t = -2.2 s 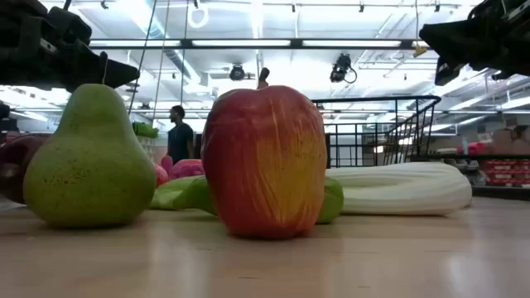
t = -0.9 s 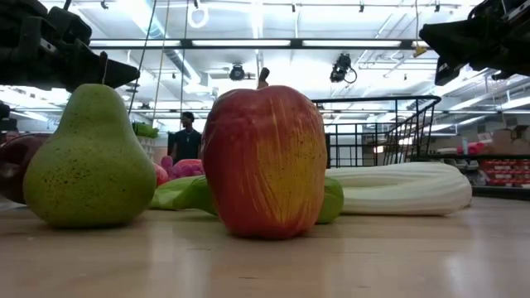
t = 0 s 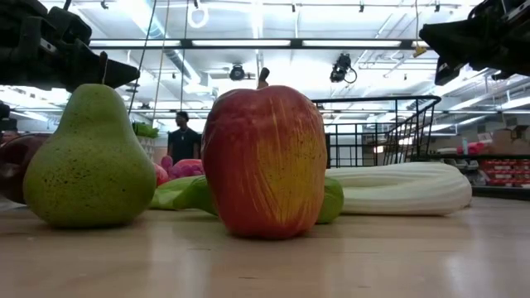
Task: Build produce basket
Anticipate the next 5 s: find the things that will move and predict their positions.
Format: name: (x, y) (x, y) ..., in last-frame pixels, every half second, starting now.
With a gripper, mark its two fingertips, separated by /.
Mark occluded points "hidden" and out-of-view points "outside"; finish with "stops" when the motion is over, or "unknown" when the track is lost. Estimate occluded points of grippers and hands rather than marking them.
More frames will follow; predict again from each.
robot's left gripper: (140, 74)/(137, 72) (140, 74)/(137, 72) (139, 74)/(137, 72) (139, 74)/(137, 72) (139, 74)/(137, 72) (139, 74)/(137, 72) (140, 71)/(137, 68) (138, 34)/(135, 28) outside (139, 15)/(133, 2) (154, 19)/(149, 5)
robot's right gripper: (422, 31)/(419, 33) (425, 17)/(423, 19) (417, 26)/(415, 29) (417, 27)/(415, 29) (417, 26)/(415, 29) (419, 20)/(418, 23) outside outside/(393, 3) (361, 6)/(358, 13) outside/(345, 9) (526, 56)/(508, 71)

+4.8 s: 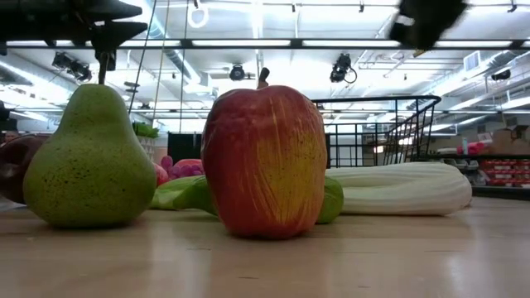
red and yellow apple: (264, 161) (264, 161) (264, 161) (264, 161) (264, 161) (263, 137) (261, 76) (259, 15) (271, 2) (279, 8) (279, 15)
robot's left gripper: (150, 26)/(145, 12) outside (156, 4)/outside (156, 7)/outside (157, 7)/outside (157, 7)/outside (157, 8)/outside (156, 6)/outside (176, 25)/(171, 8) (194, 29)/(179, 1) (232, 25)/outside
robot's right gripper: (430, 30)/(420, 46) (524, 29)/(500, 54) (331, 22)/(317, 45) (262, 58)/(252, 75) (264, 70)/(256, 81) (265, 90)/(262, 93) (260, 79)/(260, 79) outside outside outside outside

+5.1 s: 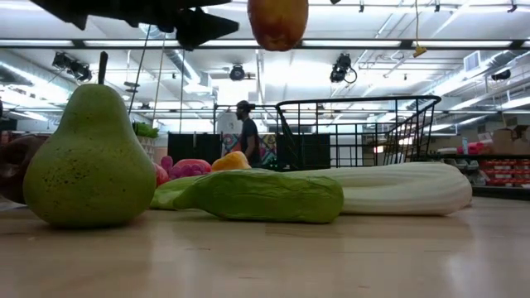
red and yellow apple: (278, 16) (277, 12) (261, 7) (240, 0) (233, 0) (233, 0) (232, 0) (235, 2) (241, 13) (240, 26) (239, 31)
robot's left gripper: (241, 25)/outside (258, 30)/outside (261, 25)/outside (261, 9)/outside outside outside outside (260, 18)/outside outside/(253, 45) outside/(254, 52) outside/(256, 46)
robot's right gripper: outside outside outside outside outside outside outside outside (355, 2)/(352, 24) (347, 43)/(346, 50) (335, 59)/(335, 58)

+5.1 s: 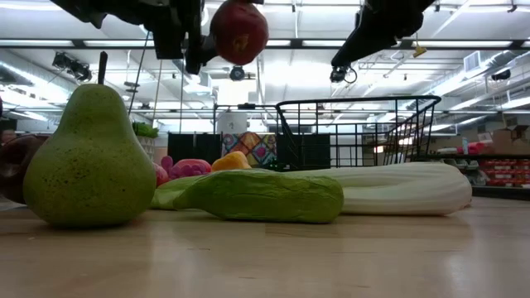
red and yellow apple: (238, 32) (241, 23) (243, 15) (245, 10) (247, 10) hidden (256, 5) (297, 35) (335, 63) (355, 95) (354, 126)
robot's left gripper: (264, 0)/(256, 45) (263, 3)/(256, 42) (266, 2)/(257, 51) (265, 19)/(258, 19) (264, 25)/outside outside (269, 20)/outside (304, 64)/(315, 38) (341, 89)/(355, 70) (353, 119)/(369, 106) (352, 145)/(372, 138)
robot's right gripper: (335, 63)/(335, 61) (333, 72)/(332, 67) (331, 75)/(331, 68) (334, 55)/(334, 51) (360, 36)/(360, 37) (357, 32)/(359, 34) (354, 32)/(355, 33) (358, 30)/(359, 31) outside/(386, 8) outside outside

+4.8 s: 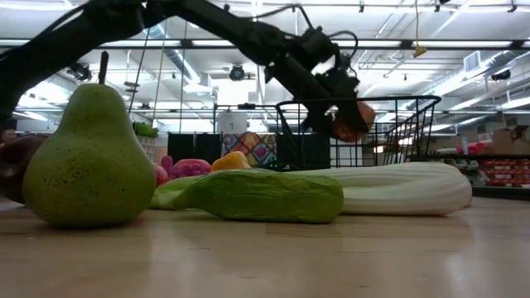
red and yellow apple: (353, 122) (355, 132) (356, 147) (358, 155) (363, 160) stops
robot's left gripper: (350, 141)/(368, 132) (348, 145)/(370, 144) (350, 166)/(371, 170) (350, 166)/(371, 170) (349, 170)/(371, 173) (344, 144)/(365, 145) (312, 94)/(324, 92) (266, 88)/(276, 85) (237, 120)/(240, 123) (207, 142)/(205, 145) (143, 146)/(134, 144)

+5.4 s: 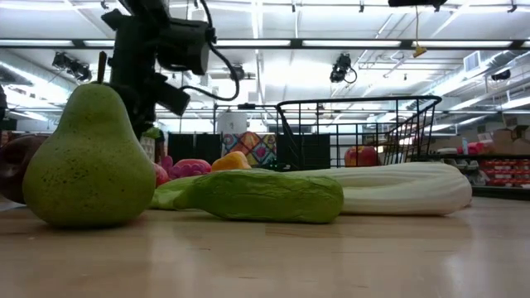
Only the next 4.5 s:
orange vegetable: hidden hidden (132, 140) (187, 102) (278, 40) (337, 12) (334, 11) (321, 2) hidden (309, 0)
robot's left gripper: (127, 166)/(115, 167) (121, 181)/(108, 185) (124, 168)/(111, 170) (198, 99)/(193, 89) (292, 33)/(292, 14) (343, 12)/outside (335, 9)/outside outside outside outside
robot's right gripper: outside/(391, 4) outside/(390, 2) outside/(390, 2) outside/(390, 2) outside/(389, 4) outside outside outside outside outside

